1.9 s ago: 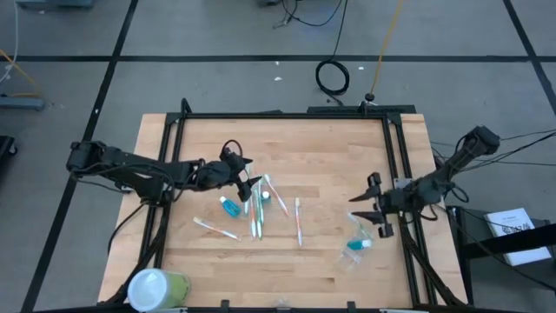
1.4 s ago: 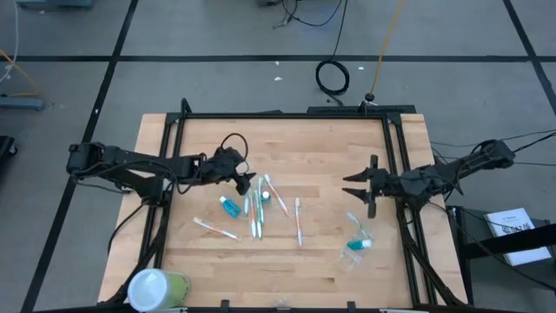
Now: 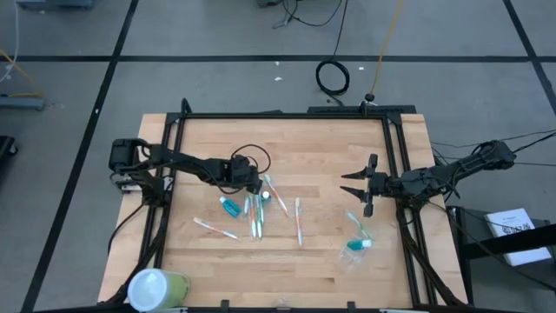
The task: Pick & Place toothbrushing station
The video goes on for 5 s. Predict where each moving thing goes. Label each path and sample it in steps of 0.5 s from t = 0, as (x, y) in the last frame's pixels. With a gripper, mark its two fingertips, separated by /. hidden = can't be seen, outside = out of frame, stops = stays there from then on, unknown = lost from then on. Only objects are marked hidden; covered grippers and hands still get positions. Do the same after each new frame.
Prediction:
green wrapped toothbrush: (247, 192) (247, 193) (236, 192) hidden (294, 166) (301, 174) (303, 179) (302, 182) (306, 183) (336, 192) (366, 215)
small blue mouthwash bottle: (229, 206) (229, 206) (194, 187) (187, 182) stops
robot's left gripper: (235, 181)/(248, 187) (234, 185)/(241, 188) (238, 183)/(238, 183) (258, 150)/(259, 151) (291, 158)/(291, 158) (307, 174)/(307, 174) (308, 176)/(308, 176) (308, 177)/(308, 177) (307, 177)/(307, 178) (290, 163)/(292, 174) (284, 161)/(287, 171)
robot's right gripper: (341, 185)/(342, 176) (341, 185)/(342, 176) (341, 185)/(342, 176) (341, 184)/(342, 175) (330, 186)/(331, 176) (317, 185)/(318, 171) (300, 186)/(300, 172) (299, 185)/(299, 179) (304, 181)/(304, 181) (335, 191)/(335, 190) (364, 218)/(363, 218)

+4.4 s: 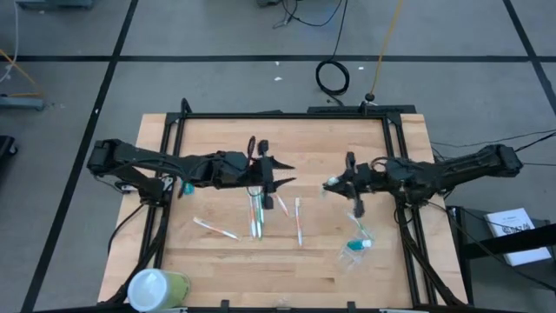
green wrapped toothbrush: (328, 186) (367, 214) (363, 220) (360, 226) stops
robot's left gripper: (295, 166)/(296, 176) (286, 161)/(288, 171) (283, 163)/(285, 173) (283, 163)/(285, 172) (283, 162)/(286, 172) (284, 163)/(286, 172) (284, 163)/(286, 172) (282, 162)/(285, 172) (268, 170)/(271, 179) (257, 179)/(261, 185) (258, 183)/(264, 187)
robot's right gripper: (326, 187)/(326, 186) (363, 218)/(362, 217) (359, 218)/(358, 218) (356, 225)/(356, 224) (357, 234)/(355, 230) (360, 235)/(355, 228) (362, 225)/(357, 217) (362, 189)/(361, 179) (370, 162)/(374, 152) (364, 166)/(368, 156) (362, 168)/(366, 157)

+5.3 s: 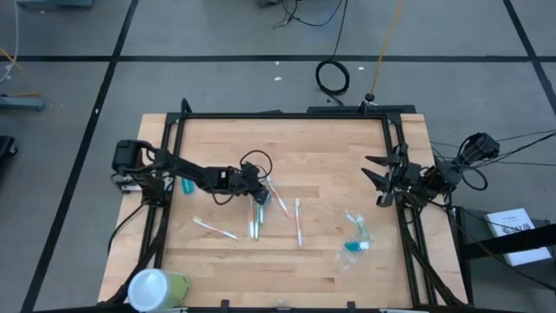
green wrapped toothbrush: (261, 201) (253, 199) (243, 196) (251, 180) (278, 171) (308, 171) (323, 173) (328, 177) (335, 182) (358, 206) (376, 233)
green wrapped toothbrush: (257, 216) (250, 215) (222, 211) (206, 209) stops
orange wrapped toothbrush: (252, 215) (245, 214) (215, 215) (198, 217) stops
orange wrapped toothbrush: (216, 229) (216, 229) (203, 226) (195, 224) stops
small blue mouthwash bottle: (266, 197) (266, 189) stops
robot's left gripper: (256, 184)/(261, 188) (247, 179)/(253, 183) (251, 180)/(252, 180) (268, 163)/(269, 164) (280, 155)/(281, 157) (321, 164)/(321, 166) (339, 171)/(339, 172) (338, 173)/(338, 174) (325, 166)/(326, 179) (287, 158)/(290, 174) (276, 153)/(281, 167)
robot's right gripper: (362, 168)/(365, 158) (362, 168)/(365, 158) (361, 169)/(364, 159) (354, 171)/(358, 161) (332, 179)/(334, 169) (319, 179)/(320, 169) (319, 181)/(320, 172) (320, 177)/(320, 176) (329, 175)/(330, 174) (345, 210)/(345, 210) (372, 223)/(372, 223)

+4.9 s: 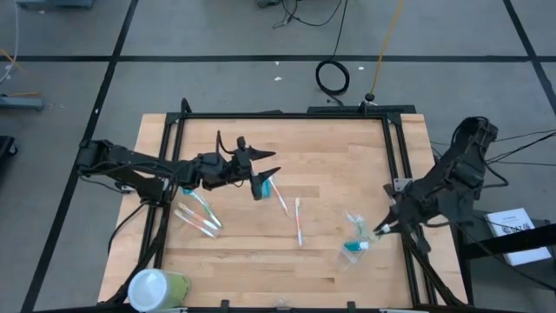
green wrapped toothbrush: (378, 233) (369, 233) (361, 232) (356, 235) stops
green wrapped toothbrush: (206, 209) (206, 209) (206, 209) (206, 209) (206, 209) (206, 209) (206, 209) hidden hidden hidden (230, 187)
orange wrapped toothbrush: (198, 217) (198, 217) (198, 217) (198, 217) (198, 217) (198, 217) (198, 217) hidden hidden hidden (228, 191)
robot's left gripper: (276, 152)/(281, 167) (276, 152)/(281, 166) (276, 152)/(281, 166) (276, 152)/(281, 166) (276, 152)/(281, 166) (276, 154)/(281, 168) (270, 159)/(275, 173) (216, 189)/(226, 196) (178, 215)/(190, 220) (177, 211)/(189, 215) (194, 180)/(206, 184)
robot's right gripper: (374, 230)/(374, 229) (365, 224)/(365, 223) (361, 226)/(361, 225) (361, 233)/(360, 230) (361, 231)/(359, 223) (365, 222)/(363, 214) (372, 220)/(370, 209) (371, 211)/(370, 200) stops

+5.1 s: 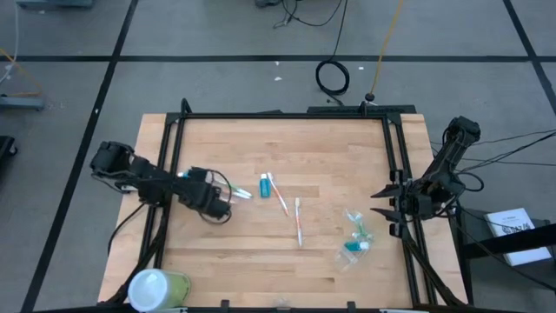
green wrapped toothbrush: (230, 187) (230, 187) (230, 187) (230, 187) (231, 170) (231, 148) (231, 148) (231, 148) (231, 148) (232, 148) (237, 149)
orange wrapped toothbrush: (228, 191) (228, 191) (228, 191) (228, 191) (228, 176) (229, 156) (229, 156) (229, 156) (229, 156) (232, 155) (241, 154)
orange wrapped toothbrush: hidden (215, 197) (214, 199) hidden hidden (209, 183) (209, 183) (209, 183) (209, 183) (211, 185) (214, 186)
small blue mouthwash bottle: (185, 179) (185, 173) hidden hidden hidden hidden (185, 169) (185, 169) (186, 169) (194, 166) (214, 166)
robot's left gripper: (187, 180)/(199, 183) (183, 168)/(195, 170) (187, 177)/(198, 180) (181, 179)/(193, 182) (175, 178)/(186, 181) (175, 173)/(186, 174) (198, 169)/(207, 171) (169, 167)/(170, 167) (172, 168)/(172, 168) (175, 170)/(175, 171) (203, 166)/(204, 166)

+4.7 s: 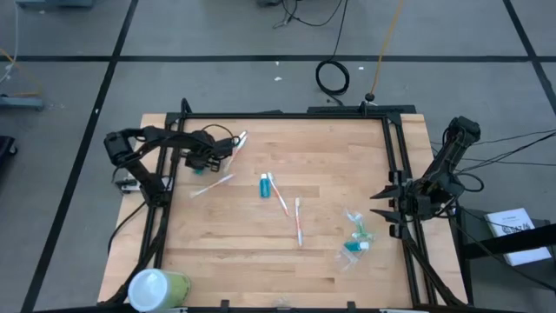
green wrapped toothbrush: (232, 149) (240, 149) (243, 149) (243, 149) (243, 149) (248, 156) hidden hidden hidden (268, 176) (266, 176)
orange wrapped toothbrush: (235, 155) (245, 154) (248, 153) (248, 153) (248, 153) (254, 155) (272, 163) (273, 162) stops
small blue mouthwash bottle: (199, 164) (224, 167) (235, 169) stops
small blue mouthwash bottle: (264, 186) (264, 186) (264, 186) (264, 186) (264, 186) (264, 186) (268, 186) (271, 186) (275, 187) stops
robot's left gripper: (191, 167)/(191, 167) (216, 169)/(217, 169) (240, 151)/(240, 151) (239, 145)/(244, 148) (236, 140)/(244, 143) (242, 158)/(250, 161) (258, 169)/(265, 173) (246, 181)/(253, 187) (248, 187)/(256, 192) (280, 179)/(287, 184) (267, 164)/(267, 174)

